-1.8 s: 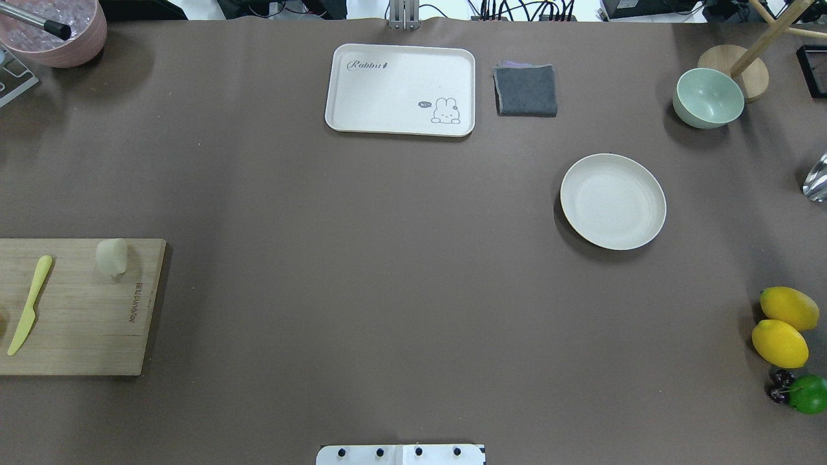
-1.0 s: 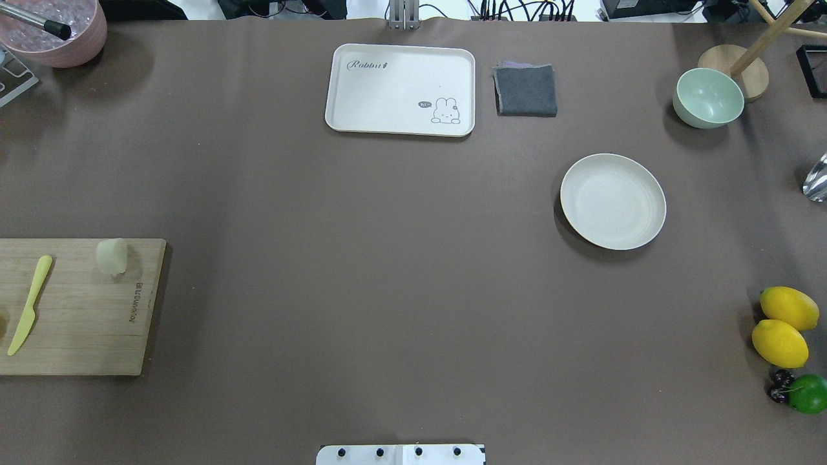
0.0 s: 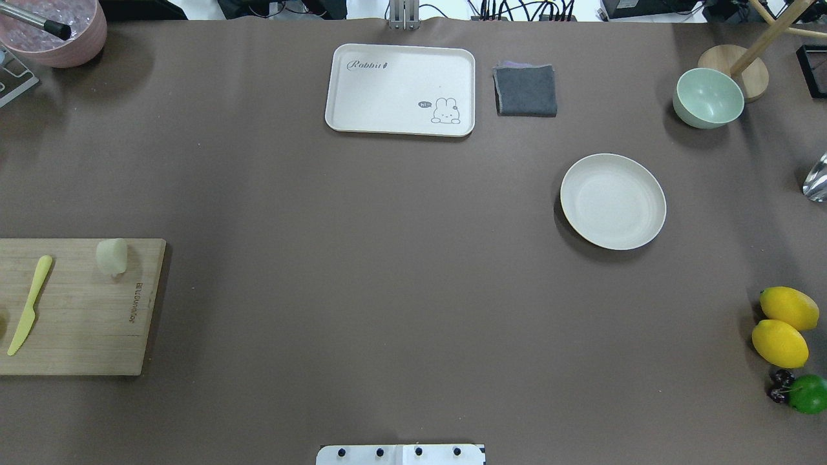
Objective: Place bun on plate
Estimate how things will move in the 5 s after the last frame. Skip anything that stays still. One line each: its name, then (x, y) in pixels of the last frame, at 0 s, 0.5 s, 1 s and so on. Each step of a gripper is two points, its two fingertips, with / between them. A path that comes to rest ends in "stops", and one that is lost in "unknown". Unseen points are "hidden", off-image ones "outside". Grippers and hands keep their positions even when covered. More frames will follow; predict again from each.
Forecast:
robot's right gripper: outside outside outside outside outside outside outside (758, 187)/(796, 178) (690, 195)/(726, 192) (660, 205)/(684, 203) (664, 207)/(666, 206)

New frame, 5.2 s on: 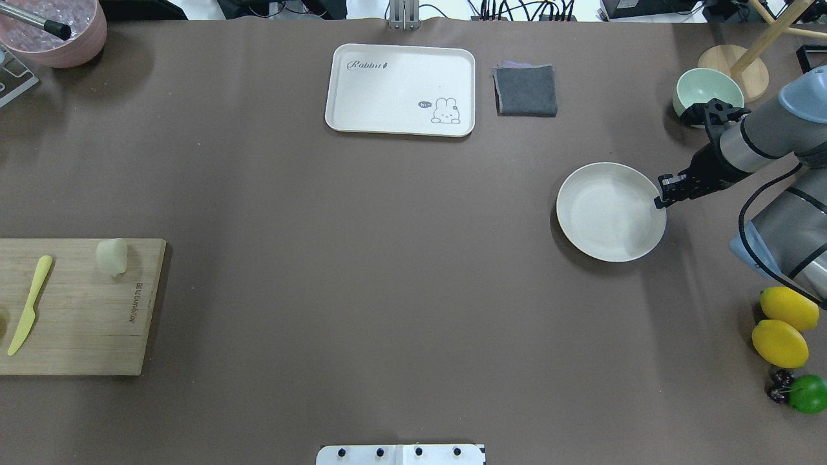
round white plate: (611, 212) (527, 230) (442, 247) (402, 256) stops
small pale bun: (112, 256) (112, 256) (112, 256) (112, 256) (112, 256) (112, 256) (132, 246) (232, 230) (344, 246) (400, 257) (408, 262)
robot's left gripper: outside outside outside (23, 236)/(71, 229) (76, 258)/(123, 252) (92, 261)/(125, 257) (119, 253)/(133, 252) (227, 229)/(239, 226) (347, 252)/(360, 249) (392, 266)/(406, 263) (396, 267)/(420, 262)
robot's right gripper: (657, 203)/(659, 203) (562, 199)/(564, 200) (469, 245)/(472, 246) (444, 256)/(465, 261) (456, 219)/(500, 232) (472, 211)/(516, 224) (486, 197)/(530, 211) (523, 185)/(566, 199) (574, 180)/(616, 190) (633, 186)/(674, 192) (643, 189)/(684, 195)

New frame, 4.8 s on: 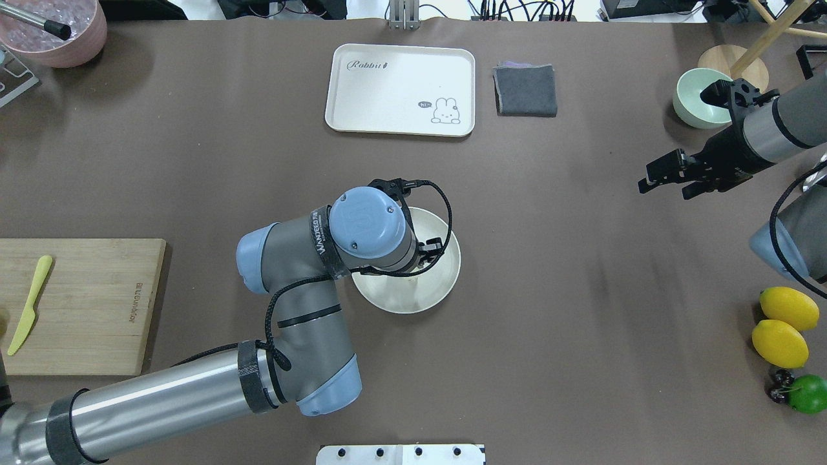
robot's left gripper: (399, 267)/(417, 263) (386, 260)/(425, 251) (277, 217)/(331, 214) (147, 173)/(202, 178) (20, 172)/(72, 185) outside/(20, 212) outside outside outside outside outside
robot's right gripper: (641, 189)/(682, 194) (645, 189)/(686, 194) (687, 191)/(727, 191) (795, 206)/outside outside outside outside outside outside outside outside

